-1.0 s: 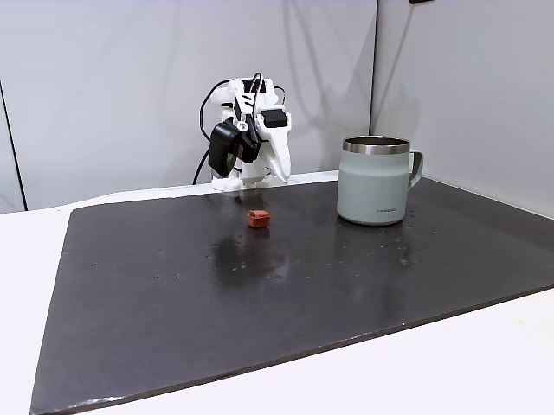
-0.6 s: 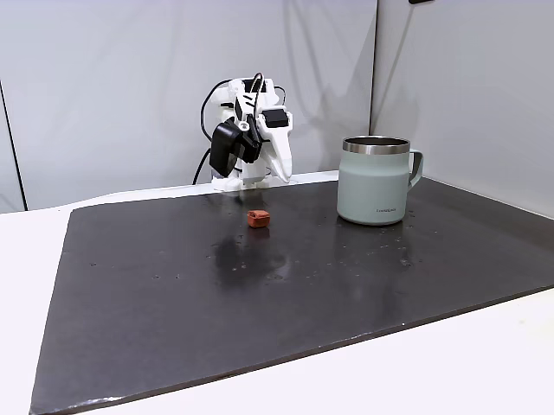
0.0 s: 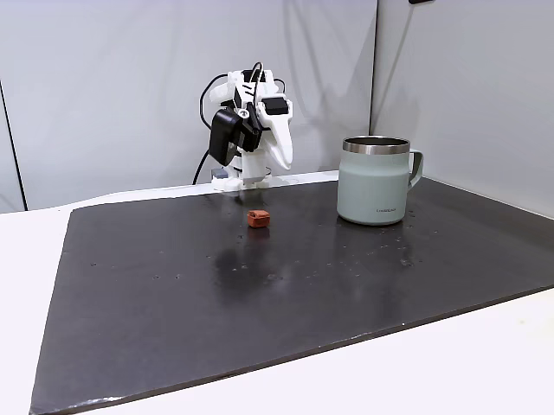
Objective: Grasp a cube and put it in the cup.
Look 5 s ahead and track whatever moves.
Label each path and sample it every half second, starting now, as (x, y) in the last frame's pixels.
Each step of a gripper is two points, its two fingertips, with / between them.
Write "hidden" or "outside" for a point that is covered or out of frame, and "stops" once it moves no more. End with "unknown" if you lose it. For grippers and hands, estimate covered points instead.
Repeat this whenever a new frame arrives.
small red-orange cube: (258, 219) (258, 219) (258, 219) (258, 219) (258, 219) (258, 219) (258, 219) (257, 219) (258, 204) (272, 181) (306, 157)
white robot gripper: (288, 169)/(285, 168) (268, 137)/(265, 137) (251, 152)/(250, 150) (256, 170)/(255, 167) (259, 184)/(256, 179) (264, 198)/(261, 190) (261, 210)/(259, 202) (258, 222)/(257, 215) (258, 213)/(257, 206) (273, 189)/(270, 182) (310, 163)/(302, 158)

